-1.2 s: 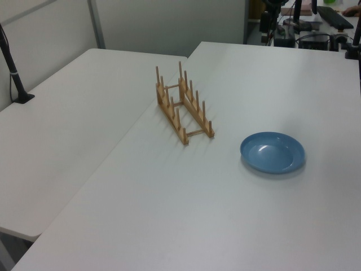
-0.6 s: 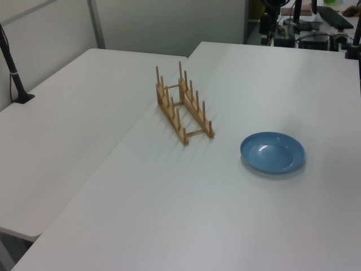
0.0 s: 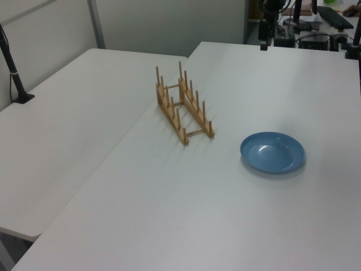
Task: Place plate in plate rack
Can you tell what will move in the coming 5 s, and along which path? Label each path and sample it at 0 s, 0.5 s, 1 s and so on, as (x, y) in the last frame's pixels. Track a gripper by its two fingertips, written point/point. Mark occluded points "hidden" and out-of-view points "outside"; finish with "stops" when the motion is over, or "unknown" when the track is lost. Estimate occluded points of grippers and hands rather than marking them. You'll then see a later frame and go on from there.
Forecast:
blue plate: (272, 152) (272, 152) (272, 152) (272, 152) (266, 153) (253, 145) (231, 104) (207, 67) (189, 55) (181, 62) (178, 73)
gripper: (271, 37)/(264, 50) (261, 65)/(258, 79) (256, 100)/(258, 115) (258, 127)/(261, 135) (256, 137)/(258, 141) (248, 127)/(249, 128) (233, 81)/(233, 82) (220, 43)/(220, 44) (204, 34)/(203, 35) (199, 43)/(198, 44) (194, 52)/(193, 53)

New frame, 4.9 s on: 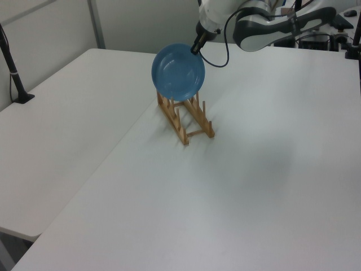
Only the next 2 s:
blue plate: (178, 72) (177, 77) (177, 87) (182, 88) (182, 88)
gripper: (194, 52)/(194, 53) (192, 54)/(191, 56) (194, 49)/(187, 64) (200, 38)/(187, 55) (221, 41)/(210, 53)

